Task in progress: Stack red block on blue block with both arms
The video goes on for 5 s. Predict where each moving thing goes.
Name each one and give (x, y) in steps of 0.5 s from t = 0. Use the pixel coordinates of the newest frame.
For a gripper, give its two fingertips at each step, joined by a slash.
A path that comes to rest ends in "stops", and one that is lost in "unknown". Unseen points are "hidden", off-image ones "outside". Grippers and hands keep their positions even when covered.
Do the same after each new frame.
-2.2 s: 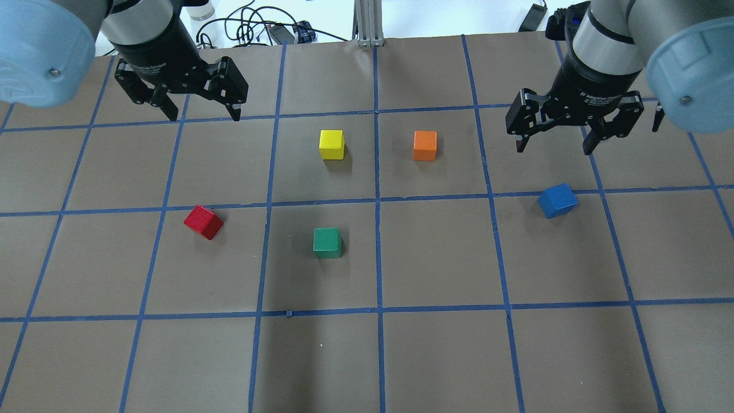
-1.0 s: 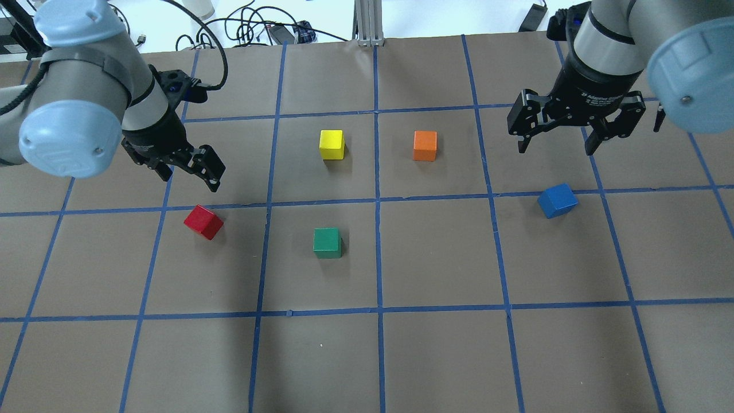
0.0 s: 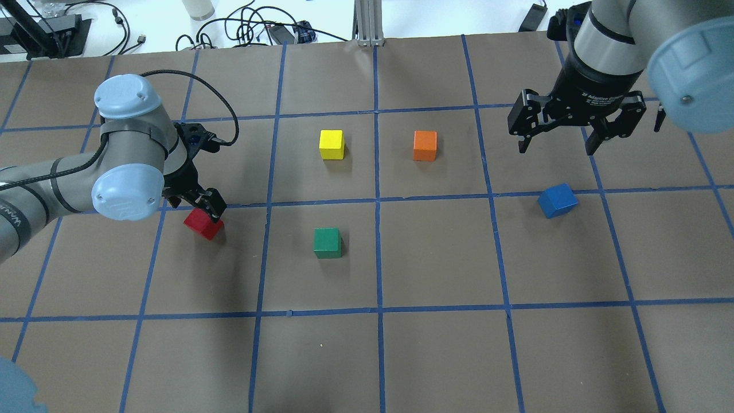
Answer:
red block: (203, 223) (203, 222) (205, 216) (239, 192) (306, 170) (360, 185) (373, 191) stops
robot's left gripper: (179, 206)/(216, 219) (186, 219)/(221, 232) (190, 215)/(210, 222) (217, 195)/(240, 200) (291, 173)/(317, 172) (351, 190)/(376, 188) (363, 196)/(386, 193) (341, 180)/(380, 175) (241, 133)/(289, 132) (172, 110)/(228, 109) (164, 110)/(221, 110)
robot's right gripper: (523, 148)/(585, 150) (523, 148)/(585, 150) (524, 149)/(585, 151) (524, 148)/(585, 151) (524, 149)/(585, 151) (524, 149)/(586, 151) (524, 148)/(586, 151) (525, 147)/(587, 149) (524, 145)/(585, 147) (519, 148)/(579, 151) (493, 143)/(547, 147)

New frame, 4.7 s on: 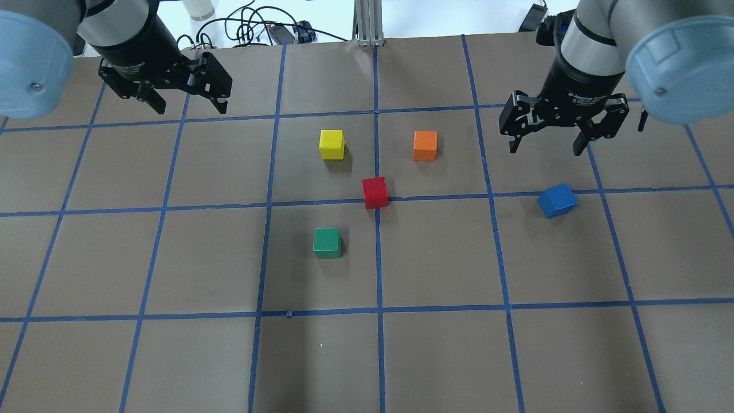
red block: (375, 193) (375, 193) (375, 193) (375, 193) (375, 193) (375, 193) (375, 193) (377, 190) (399, 169) (420, 148) (471, 137)
robot's left gripper: (167, 109)/(223, 108) (159, 112)/(216, 112) (150, 112)/(209, 112) (152, 116)/(211, 116) stops
robot's right gripper: (514, 148)/(573, 151) (475, 141)/(526, 145) (421, 153)/(469, 153) (382, 170)/(427, 170) (370, 181)/(413, 182) (360, 187)/(401, 187) (359, 192)/(398, 191) (354, 192)/(392, 192) (363, 187)/(387, 187) (391, 152)/(416, 154) (459, 137)/(487, 138)

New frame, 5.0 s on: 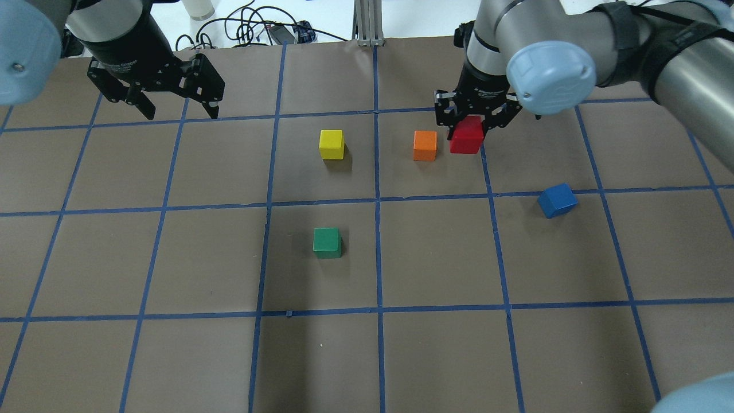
red block: (467, 135) (521, 152) (563, 167) (578, 175) (575, 179) (572, 181) (569, 188) stops
robot's right gripper: (452, 137)/(480, 138) (516, 156)/(544, 154) (549, 167)/(576, 162) (563, 177)/(588, 172) (559, 180)/(584, 175) (556, 182)/(580, 175) (554, 189)/(577, 182) (555, 191)/(579, 183) (556, 192)/(579, 184) (555, 192)/(578, 185) (552, 192)/(586, 182)

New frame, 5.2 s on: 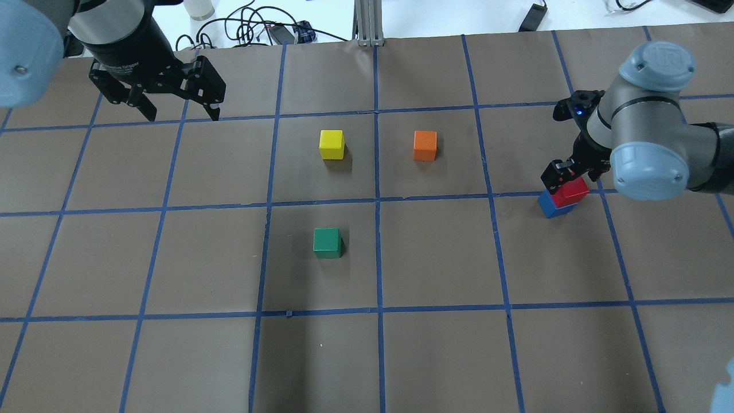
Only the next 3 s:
robot's right gripper: (552, 189)/(589, 178) (563, 168)/(608, 158) (574, 129)/(629, 124) (547, 121)/(605, 118) (514, 130)/(573, 130) stops

